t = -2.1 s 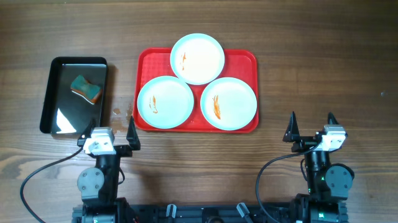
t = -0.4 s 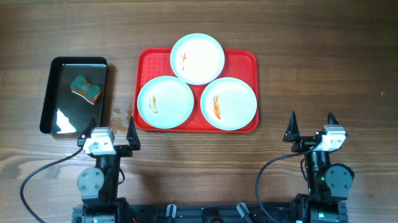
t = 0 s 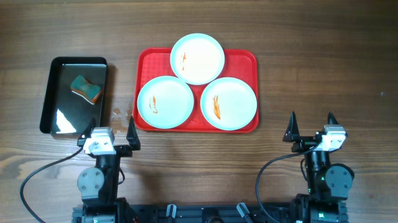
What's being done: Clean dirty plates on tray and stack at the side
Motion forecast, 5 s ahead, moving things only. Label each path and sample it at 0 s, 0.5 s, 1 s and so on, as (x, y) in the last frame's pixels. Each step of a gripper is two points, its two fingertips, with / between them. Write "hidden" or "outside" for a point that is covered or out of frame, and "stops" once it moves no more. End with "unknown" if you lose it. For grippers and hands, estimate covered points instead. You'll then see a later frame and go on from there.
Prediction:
green and orange sponge: (86, 89) (86, 89) (86, 89) (86, 89) (86, 89) (86, 90) (88, 91) (88, 91) (87, 86) (85, 81) (109, 82)
robot's left gripper: (95, 120)/(129, 119) (95, 120)/(129, 119) (95, 119)/(130, 118) (107, 93)/(142, 106) (71, 42)/(104, 29) (66, 85)/(85, 68) (83, 95)/(94, 86) (87, 88)/(87, 88) (83, 87)/(84, 87) (80, 73)/(80, 73) (107, 71)/(107, 71)
robot's right gripper: (293, 113)/(328, 113) (293, 113)/(328, 113) (293, 113)/(328, 113) (307, 109)/(306, 108) (250, 70)/(266, 72) (222, 82)/(244, 88) (223, 84)/(245, 94) (225, 85)/(247, 95) (224, 82)/(247, 91) (187, 92)/(196, 92) (187, 99)/(194, 99)

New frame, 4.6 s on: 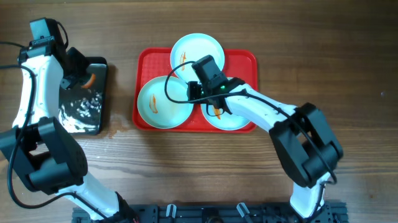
green and orange sponge: (85, 80) (113, 82) (154, 93) (168, 103) (172, 109) (148, 105) (160, 102) (151, 102) (153, 105) (159, 109) (144, 103)
light blue plate: (165, 102) (165, 102) (165, 102) (166, 102) (168, 101) (165, 102) (165, 103) (165, 103) (165, 102) (165, 103) (177, 89)
light blue plate: (197, 59) (197, 59) (197, 59) (200, 57) (205, 56) stops
robot's left gripper: (81, 72)/(82, 72) (110, 71)/(110, 71) (158, 86)/(158, 86) (172, 97)/(172, 97) (174, 103)/(174, 103) (144, 98)/(144, 98) (171, 98)/(171, 98) (144, 102)/(144, 102) (160, 96)/(160, 96) (146, 105)/(146, 105) (144, 85)/(144, 85)
robot's right gripper: (188, 93)/(197, 93) (186, 101)/(193, 101) (191, 102)/(192, 102) (198, 99)/(198, 99) (194, 101)/(194, 101) (192, 103)/(192, 103) (192, 103)/(192, 103) (192, 103)/(192, 103) (192, 104)/(192, 104) (192, 103)/(193, 103) (197, 86)/(197, 86)

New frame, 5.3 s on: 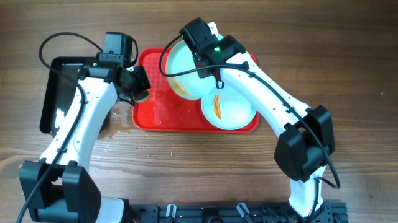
green and orange sponge: (141, 95) (140, 95) (141, 95) (141, 95) (141, 95) (141, 94) (143, 95) (144, 94) (154, 95) (166, 96) (170, 97)
light blue plate: (194, 69) (205, 51) hidden hidden (303, 76) stops
light blue plate: (205, 56) (205, 56) (205, 56) (205, 56) (205, 56) (205, 56) (205, 56) (198, 53) (189, 65) (181, 81) (175, 91)
robot's left gripper: (141, 86)/(141, 86) (140, 86)/(140, 86) (140, 86)/(140, 86) (140, 87)/(140, 87) (140, 87)/(140, 87) (140, 84)/(140, 84) (142, 85)/(142, 85) (142, 86)/(143, 86) (148, 79)/(148, 79) (172, 92)/(172, 92) (170, 89)/(170, 89)
robot's right gripper: (216, 60)/(217, 60) (220, 42)/(220, 42) (209, 59)/(209, 59) (222, 52)/(223, 51) (337, 77)/(337, 77) (255, 52)/(265, 59) (222, 42)/(248, 47) (227, 57)/(227, 57) (199, 93)/(199, 93) stops

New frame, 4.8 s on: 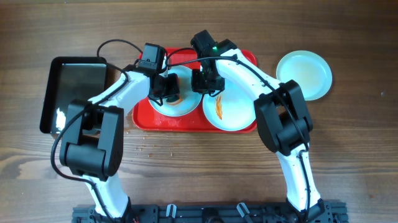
green and orange sponge: (173, 97) (165, 98) (173, 93) (177, 94) (162, 94) (165, 94) hidden hidden (160, 89) stops
light blue plate: (175, 91) (175, 92) (174, 92) (175, 92) (171, 92) (170, 93) (172, 92) (173, 90) (196, 52) (204, 35) (270, 41)
robot's left gripper: (176, 91)/(176, 91) (155, 89)/(155, 89) (164, 85)/(179, 82) (174, 84)/(174, 84) (166, 90)/(166, 90) (163, 72)/(163, 72) (153, 94)/(153, 94) (125, 73)/(125, 73) (159, 80)/(159, 80) stops
robot's right gripper: (201, 93)/(201, 93) (201, 94)/(201, 94) (201, 94)/(201, 94) (201, 94)/(201, 94) (199, 95)/(199, 95) (198, 96)/(198, 96) (198, 96)/(198, 96) (200, 90)/(200, 90) (231, 27)/(232, 27) (222, 27)/(222, 27) (279, 42)/(279, 42)

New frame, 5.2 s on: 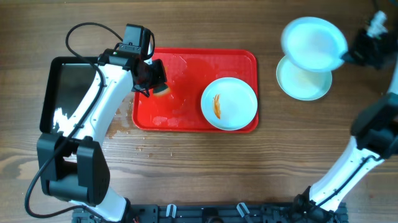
green and orange sponge: (160, 89) (160, 88) (160, 88) (160, 88) (160, 88) (160, 88) (160, 88) (161, 90) (162, 89) (171, 92) (181, 98)
light blue plate: (314, 45) (305, 68) (304, 75) stops
light blue plate: (229, 103) (229, 103) (229, 103) (228, 102) (225, 103) (220, 103) (187, 91) (178, 89) (179, 92) (182, 96) (183, 97)
robot's left gripper: (159, 80)/(159, 80) (159, 79)/(159, 79) (159, 79)/(159, 79) (159, 79)/(159, 79) (159, 79)/(159, 79) (159, 79)/(159, 79) (159, 79)/(159, 79) (159, 80)/(159, 80) (159, 80)/(159, 80) (171, 83)/(171, 83) (185, 90)/(185, 90)
robot's right gripper: (344, 57)/(344, 58) (330, 72)/(332, 75) (266, 69)/(278, 75) (239, 95)/(248, 93) (240, 77)/(253, 72) (236, 88)/(240, 86) (204, 82)/(217, 82) (197, 96)/(205, 99) (204, 100)/(204, 100) (210, 93)/(210, 93) (209, 94)/(209, 94)

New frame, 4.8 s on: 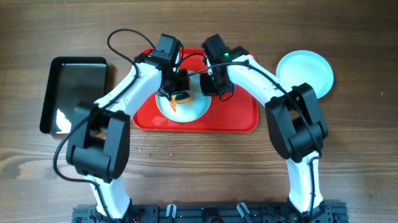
green and orange sponge: (182, 97) (179, 101) (176, 95) (182, 101) hidden hidden (187, 105) (170, 91) (157, 80) (158, 80) (150, 80)
light blue plate: (183, 97) (182, 97) (181, 97) (182, 98) (180, 97) (180, 97) (182, 100) (183, 101) (190, 95) (219, 62) (225, 45)
robot's left gripper: (183, 88)/(183, 88) (186, 94)/(186, 94) (159, 91)/(159, 91) (189, 94)/(189, 94) (166, 103)/(166, 103) (152, 69)/(152, 69) (186, 97)/(186, 97) (172, 97)/(172, 97) (139, 56)/(139, 56) (157, 71)/(157, 71) (148, 71)/(148, 71)
robot's right gripper: (209, 93)/(210, 93) (208, 94)/(209, 94) (207, 95)/(207, 95) (207, 96)/(208, 96) (207, 98)/(207, 98) (207, 99)/(207, 99) (208, 99)/(208, 99) (208, 99)/(209, 99) (212, 100)/(212, 100) (258, 46)/(258, 46) (243, 33)/(243, 33)

